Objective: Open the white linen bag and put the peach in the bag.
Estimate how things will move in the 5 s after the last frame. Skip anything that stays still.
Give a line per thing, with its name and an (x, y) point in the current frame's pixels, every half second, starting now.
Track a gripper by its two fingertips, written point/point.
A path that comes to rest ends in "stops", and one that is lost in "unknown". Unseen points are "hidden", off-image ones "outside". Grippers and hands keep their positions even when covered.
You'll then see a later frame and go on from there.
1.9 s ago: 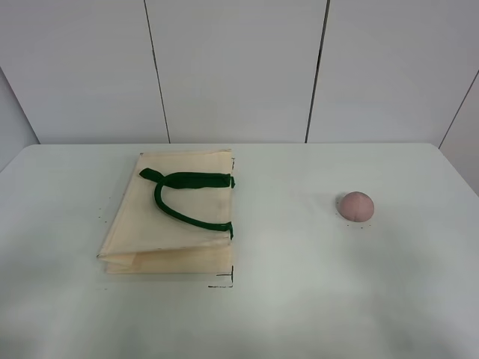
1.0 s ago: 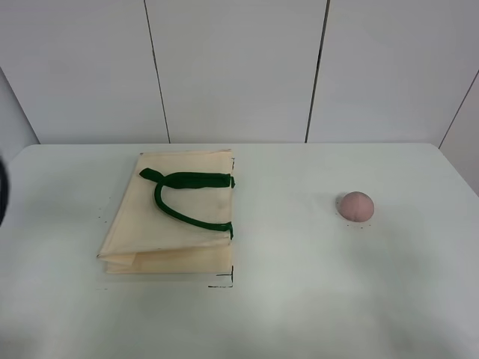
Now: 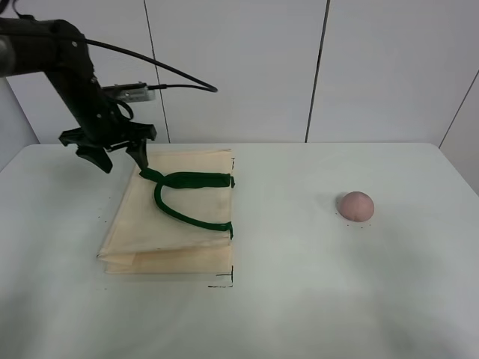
white linen bag with green handles: (172, 213) (172, 213) (172, 213) (172, 213) (172, 213) (169, 212) (165, 205) (162, 196) (160, 191) stops
left gripper: (108, 173)/(144, 170) (145, 193)/(179, 193) (142, 193)/(175, 194) (143, 205)/(174, 207) (160, 208)/(170, 208) (154, 177)/(161, 177) (146, 122)/(153, 122) (139, 77)/(148, 79) (135, 65)/(144, 68) stops
right gripper: outside outside outside outside outside outside outside outside outside (358, 196)/(408, 194) (347, 205)/(393, 203)

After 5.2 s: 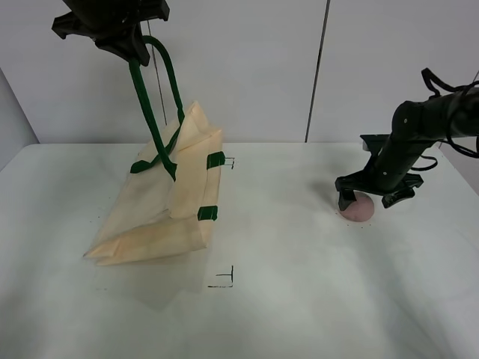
pink peach: (356, 206) (337, 169) (317, 132) (216, 149) (198, 171) (188, 177) (180, 184) (178, 192) stops
right gripper: (341, 210)/(385, 208) (327, 175)/(354, 168) (313, 140)/(323, 129) (213, 159)/(221, 144) (195, 180)/(204, 165) (180, 193)/(192, 172) (169, 203)/(188, 177) (176, 199)/(207, 181) (225, 200)/(267, 186) (305, 184)/(349, 178) (363, 198)/(415, 199)

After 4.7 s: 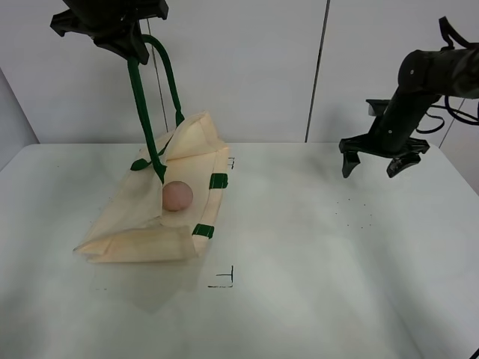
white linen bag with green handles: (159, 194) (159, 194) (159, 194) (159, 194) (160, 199) (161, 208) (160, 211) stops
left gripper: (135, 61)/(145, 64) (135, 61)/(145, 64) (135, 61)/(145, 64) (135, 61)/(145, 64) (142, 77)/(151, 79) (157, 121)/(165, 122) (150, 152)/(163, 153) (111, 149)/(138, 149) (68, 162)/(104, 161) (16, 191)/(55, 189) outside
right gripper: (345, 177)/(390, 177) (378, 215)/(435, 216) (405, 247)/(472, 249) outside outside outside outside outside outside outside outside

